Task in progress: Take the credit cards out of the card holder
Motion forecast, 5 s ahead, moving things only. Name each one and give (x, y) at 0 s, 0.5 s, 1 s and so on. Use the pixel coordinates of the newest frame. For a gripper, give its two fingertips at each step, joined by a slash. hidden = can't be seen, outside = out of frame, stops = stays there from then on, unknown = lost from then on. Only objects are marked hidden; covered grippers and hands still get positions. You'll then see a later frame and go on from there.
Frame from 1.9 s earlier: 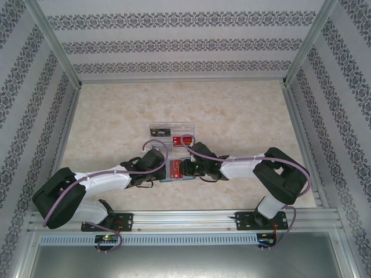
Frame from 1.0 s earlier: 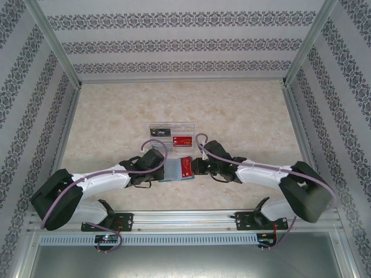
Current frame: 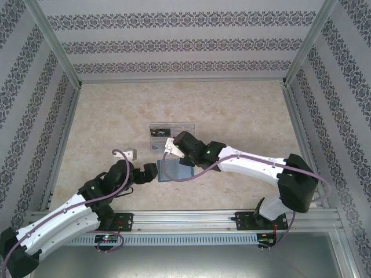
robot's left gripper: (134, 165)/(152, 161) (129, 167)/(147, 163) (128, 167)/(146, 163) stops
robot's right gripper: (183, 148)/(183, 147) (183, 146)/(183, 145) (182, 144)/(182, 143) (182, 140)/(182, 139) (184, 142)/(184, 141) (184, 140)/(184, 138) (184, 136)/(185, 130) (182, 141)/(184, 129) (186, 137)/(189, 127) (187, 132)/(192, 121) (188, 130)/(196, 121)

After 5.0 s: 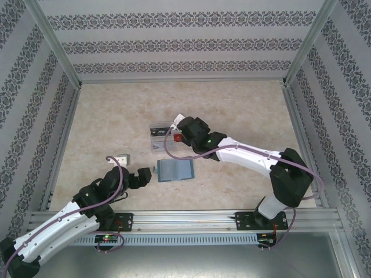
robot's left gripper: (127, 170)/(145, 166) (131, 171)/(149, 168) (150, 169)/(160, 167) (159, 168)/(168, 167) (161, 168)/(169, 167) (160, 168)/(168, 167) (166, 168)/(176, 167) (176, 168)/(186, 167) (179, 162)/(189, 161) (165, 161)/(169, 160) (159, 167)/(160, 167)
robot's right gripper: (188, 130)/(196, 121) (201, 130)/(202, 129) (195, 158)/(195, 158) (193, 165)/(193, 165) (192, 165)/(192, 165) (192, 165)/(192, 165) (192, 165)/(192, 165) (192, 165)/(192, 165) (192, 165)/(192, 165) (189, 163)/(190, 163) (175, 164)/(176, 164)

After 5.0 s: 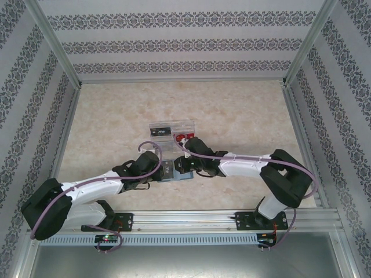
black VIP card: (168, 170) (168, 170) (168, 170) (168, 169) (169, 169) (169, 169) (172, 168) (181, 166) hidden hidden hidden
robot's left gripper: (159, 167)/(160, 167) (159, 169)/(160, 169) (160, 169)/(161, 169) (159, 169)/(159, 169) (159, 169)/(159, 169) (159, 169)/(159, 169) (158, 169)/(159, 169) (157, 169)/(158, 169) (154, 166)/(158, 165) (129, 165)/(146, 159) (116, 171)/(132, 163)
robot's right gripper: (175, 164)/(176, 164) (172, 168)/(174, 168) (172, 169)/(174, 169) (173, 168)/(173, 168) (174, 168)/(176, 168) (173, 168)/(174, 168) (177, 167)/(177, 167) (186, 165)/(186, 165) (190, 153)/(190, 153) (175, 141)/(175, 141) (167, 135)/(167, 134)

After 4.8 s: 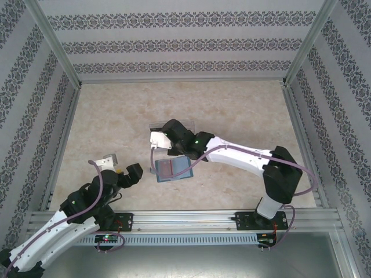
robot's left gripper: (119, 169)/(135, 162) (115, 172)/(132, 164) (115, 173)/(132, 165) (116, 173)/(132, 166) (116, 173)/(132, 166) (117, 174)/(133, 167) (129, 172)/(145, 166) (147, 169)/(157, 166) (156, 168)/(165, 166) stops
robot's right gripper: (168, 137)/(168, 137) (165, 133)/(164, 132) (163, 134)/(163, 134) (163, 133)/(162, 129) (164, 127)/(164, 121) (165, 126)/(167, 119) (185, 125)/(185, 125) (195, 159)/(196, 158) (190, 165)/(190, 165) stops

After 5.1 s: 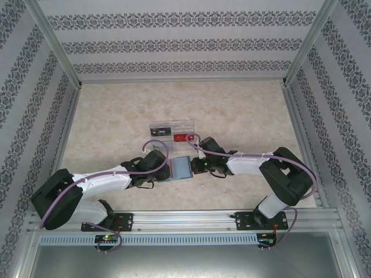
robot's left gripper: (158, 169)/(166, 168) (161, 169)/(169, 167) (167, 168)/(176, 166) (179, 167)/(187, 166) (169, 163)/(173, 163) (158, 171)/(159, 171) stops
robot's right gripper: (191, 166)/(191, 166) (191, 166)/(191, 166) (191, 166)/(191, 166) (191, 166)/(192, 166) (191, 163)/(192, 162) (176, 164)/(176, 164) (172, 167)/(174, 167) (172, 169)/(173, 168) (172, 169)/(172, 169) (174, 168)/(175, 168) (173, 168)/(176, 168)

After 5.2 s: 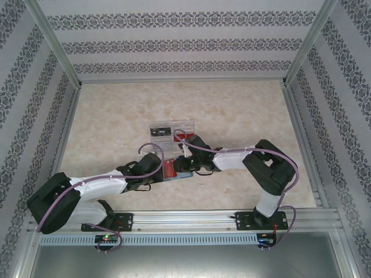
red VIP card: (170, 169) (175, 162) (180, 155) (182, 149) hidden hidden hidden hidden hidden hidden hidden
robot's left gripper: (159, 170)/(159, 170) (158, 170)/(159, 170) (157, 170)/(158, 170) (149, 166)/(162, 162) (135, 170)/(151, 165) (129, 171)/(145, 167) stops
robot's right gripper: (173, 167)/(175, 167) (177, 166)/(178, 166) (187, 161)/(187, 161) (186, 148)/(187, 148) (182, 144)/(182, 143) (184, 141)/(184, 141) (186, 138)/(186, 138) (186, 137)/(186, 137) (187, 135)/(187, 135) (186, 135)/(186, 135) (186, 133)/(186, 133)

